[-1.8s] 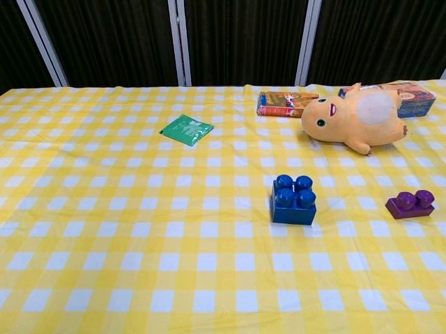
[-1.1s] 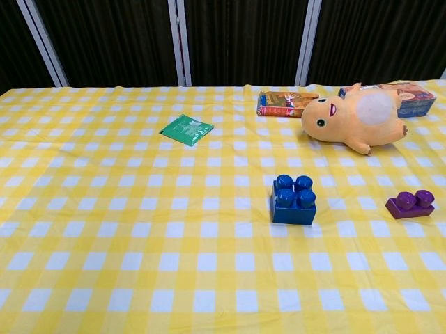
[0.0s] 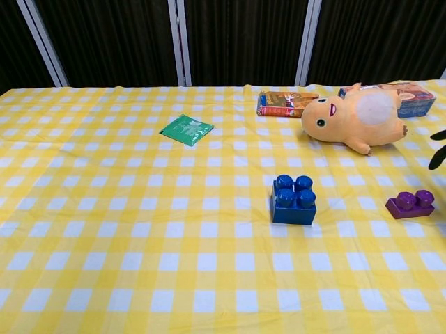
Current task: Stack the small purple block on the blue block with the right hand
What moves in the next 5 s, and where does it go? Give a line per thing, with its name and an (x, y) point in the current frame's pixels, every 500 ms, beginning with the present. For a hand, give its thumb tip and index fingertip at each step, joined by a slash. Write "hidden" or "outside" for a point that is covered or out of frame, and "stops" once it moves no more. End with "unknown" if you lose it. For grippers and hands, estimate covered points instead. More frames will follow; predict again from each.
small purple block: (410, 205) (410, 205) (410, 205) (410, 207) (410, 208) (409, 209) (411, 210) (410, 211) (403, 194) (391, 179) (367, 181)
right robot hand: (445, 196)/(431, 168) (445, 208)/(424, 185) (435, 213)/(412, 190) (429, 218)/(409, 195) (422, 218)/(402, 197) (415, 220)/(398, 200) (412, 221)/(397, 203) (411, 221)/(397, 203) (404, 204)/(388, 187) (392, 190)/(376, 173) (367, 193)/(352, 175)

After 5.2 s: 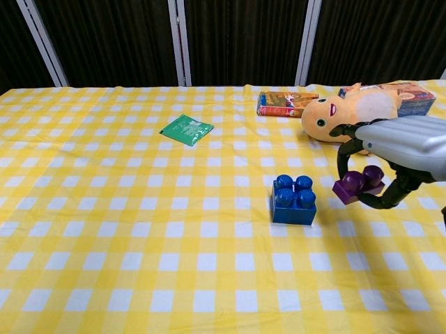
small purple block: (359, 185) (309, 186) (299, 185) (298, 194) (291, 192) (293, 191) (297, 188) (298, 187) (305, 191) stops
right robot hand: (358, 196)/(344, 179) (308, 197)/(295, 179) (298, 196)/(286, 177) (296, 205)/(284, 186) (289, 205)/(277, 184) (290, 203)/(279, 183) (292, 200)/(282, 181) (293, 198)/(284, 179) (301, 202)/(289, 183) stops

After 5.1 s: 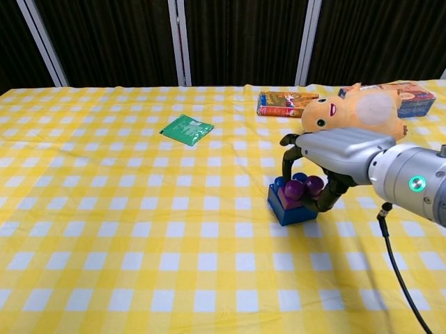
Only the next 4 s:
right robot hand: (302, 200)/(287, 181) (303, 196)/(276, 149) (319, 200)/(291, 160) (337, 212)/(310, 177) (333, 217)/(307, 182) (326, 219)/(301, 185) (325, 221)/(300, 186) (322, 166)/(290, 122) (415, 160)/(404, 77)

